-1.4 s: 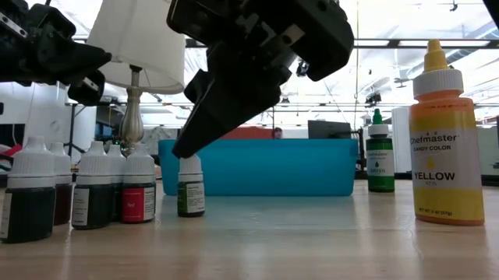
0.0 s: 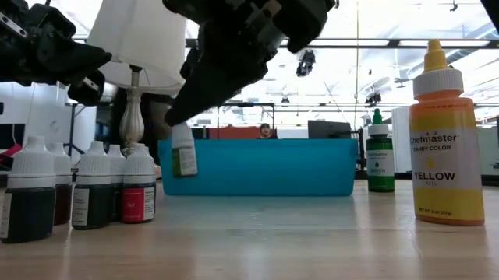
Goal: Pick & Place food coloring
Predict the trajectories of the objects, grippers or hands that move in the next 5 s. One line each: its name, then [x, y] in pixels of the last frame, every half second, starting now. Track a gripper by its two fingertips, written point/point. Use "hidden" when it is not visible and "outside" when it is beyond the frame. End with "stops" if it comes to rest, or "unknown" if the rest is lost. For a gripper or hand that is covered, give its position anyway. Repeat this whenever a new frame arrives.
small green-label dropper bottle: [183, 148] [190, 133] [196, 118] [204, 114] [211, 124] [219, 135] [224, 141] hidden hidden hidden hidden
robot's right gripper: [169, 121]/[169, 121] [180, 94]/[180, 94] [185, 89]/[185, 89] [203, 104]/[203, 104] [212, 118]/[212, 118] [225, 133]/[225, 133] [217, 135]/[217, 135] [218, 148]/[219, 148] [215, 149]/[215, 149] [216, 156]/[216, 156] [219, 160]/[219, 160]

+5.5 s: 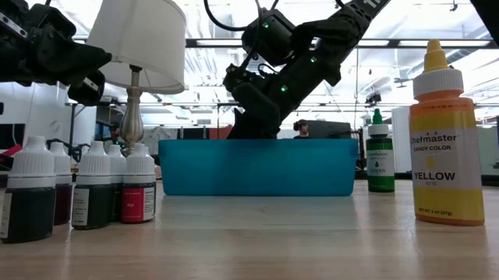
robot's right gripper: [218, 160]/[219, 160] [217, 155]/[220, 156] [204, 76]/[208, 82] outside [155, 10]/[155, 41] [138, 85]/[141, 100] [124, 135]/[128, 144] [141, 159]/[142, 163] [134, 160]/[135, 163] stops

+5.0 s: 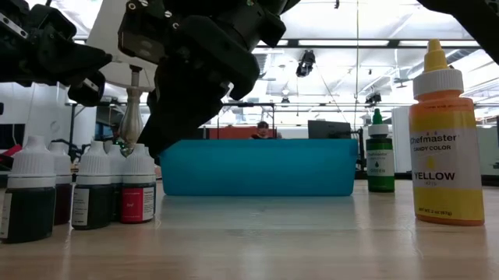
robot's right gripper: [133, 163]/[132, 164] [132, 163]/[131, 164] [132, 164]/[132, 164] [135, 156]/[135, 157] [134, 155]/[134, 155] [132, 151]/[130, 153] [121, 139]/[119, 143] [120, 153]/[118, 156] [125, 167]/[122, 168] stops

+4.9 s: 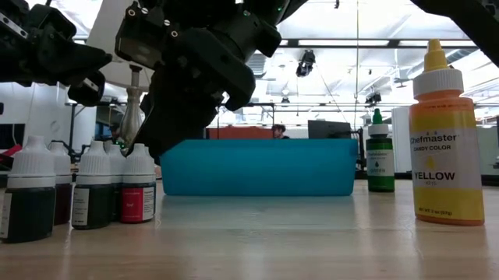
small dark dropper bottle: hidden [131, 171] [146, 88] [189, 97] [231, 109] [262, 121] [252, 131] hidden hidden hidden hidden
robot's right gripper: [125, 171]/[124, 171] [126, 149]/[126, 149] [145, 77]/[145, 78] [186, 89]/[186, 90] [244, 85]/[244, 87] [258, 111]/[257, 112] [245, 120]/[246, 121] [247, 139]/[247, 140] [239, 151]/[240, 151] [238, 153]/[239, 154] [236, 164]/[238, 164]

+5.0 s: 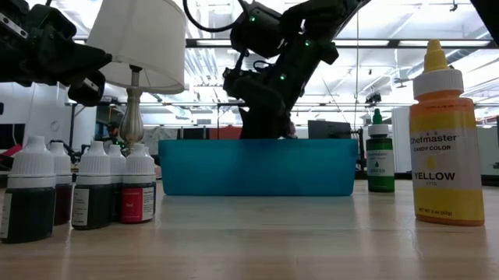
robot's right gripper: [236, 164]/[238, 164] [236, 165]/[237, 165] [237, 168]/[238, 168] [236, 168]/[240, 168] [238, 159]/[242, 160] [249, 126]/[251, 129] [230, 17]/[226, 36] outside/[169, 10] [152, 61]/[147, 78] [158, 113]/[152, 122] [160, 128]/[151, 130]

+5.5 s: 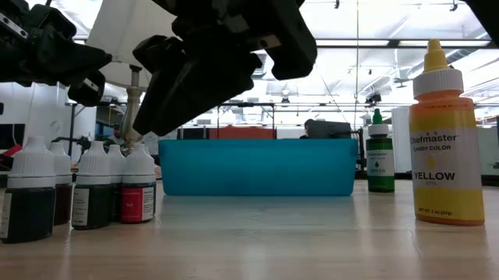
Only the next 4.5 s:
robot's right gripper: [155, 134]/[140, 132] [158, 147]/[142, 144] [153, 149]/[135, 146] [145, 150]/[128, 146] [148, 154]/[131, 150] [155, 162]/[137, 158] [148, 156]/[132, 152] [148, 157]/[135, 154] [148, 158]/[144, 158] [150, 160]/[149, 160]

